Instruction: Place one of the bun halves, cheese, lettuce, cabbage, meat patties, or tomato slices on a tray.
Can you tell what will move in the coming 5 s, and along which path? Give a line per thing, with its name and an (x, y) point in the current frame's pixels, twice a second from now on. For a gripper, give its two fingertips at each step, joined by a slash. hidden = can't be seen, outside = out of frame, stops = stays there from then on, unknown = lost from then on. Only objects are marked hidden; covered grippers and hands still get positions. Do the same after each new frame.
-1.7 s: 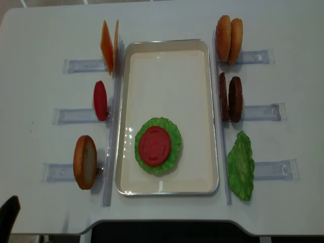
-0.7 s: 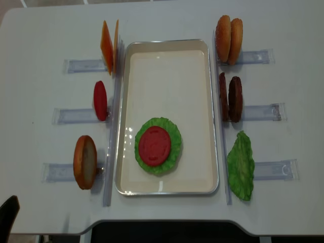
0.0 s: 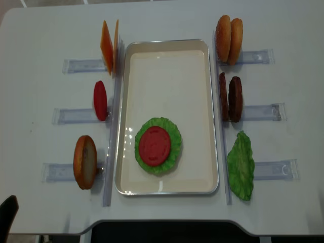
left gripper: (11, 195)/(15, 196) (9, 195)/(13, 196) (7, 195)/(12, 195) (5, 195)/(10, 195) (3, 194)/(8, 195) (1, 194)/(5, 194) stops
right gripper: outside outside outside outside outside outside (253, 64)/(277, 64) (229, 74)/(255, 72) (213, 76)/(238, 74) (209, 87)/(234, 84) (210, 93)/(233, 89)

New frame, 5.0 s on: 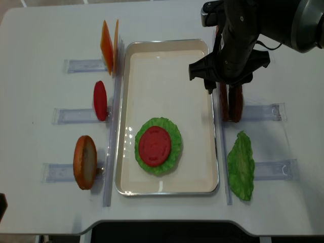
brown meat patty: (224, 97) (224, 97) (224, 97) (224, 97) (225, 97) (226, 97) (227, 98) (229, 98) (212, 95) (175, 100) (151, 122)
right gripper: (210, 94)/(233, 90) (209, 92)/(232, 88) (211, 92)/(231, 89) (215, 93)/(229, 91) (219, 94)/(228, 93) (222, 94)/(228, 94) (223, 94)/(229, 94) (225, 93)/(231, 94) (208, 88)/(213, 89) (172, 92)/(177, 94) (150, 113)/(154, 118)

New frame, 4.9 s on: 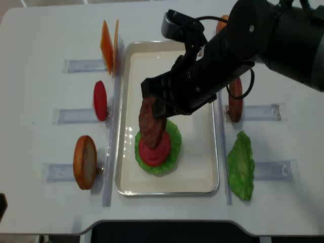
brown meat patty: (152, 121) (147, 124) (143, 129) (148, 131) (151, 131) (150, 131) (150, 137) (151, 138) (153, 138) (155, 139) (158, 141)
right gripper: (151, 112)/(155, 117) (147, 116)/(150, 121) (143, 122)/(147, 127) (148, 123)/(151, 128) (150, 122)/(154, 127) (150, 122)/(154, 127) (150, 128)/(154, 133) (151, 129)/(155, 133) (151, 129)/(156, 133) (150, 132)/(168, 136) (156, 128)/(176, 131)

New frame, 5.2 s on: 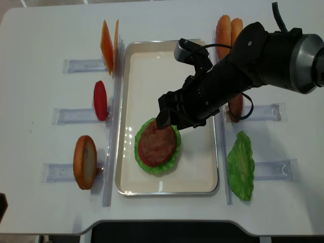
right gripper: (158, 126)/(179, 129) (169, 118)/(191, 118) (192, 100)/(217, 96) (232, 88)/(258, 84) (265, 84)/(290, 80) (297, 81)/(320, 77) outside outside outside outside outside

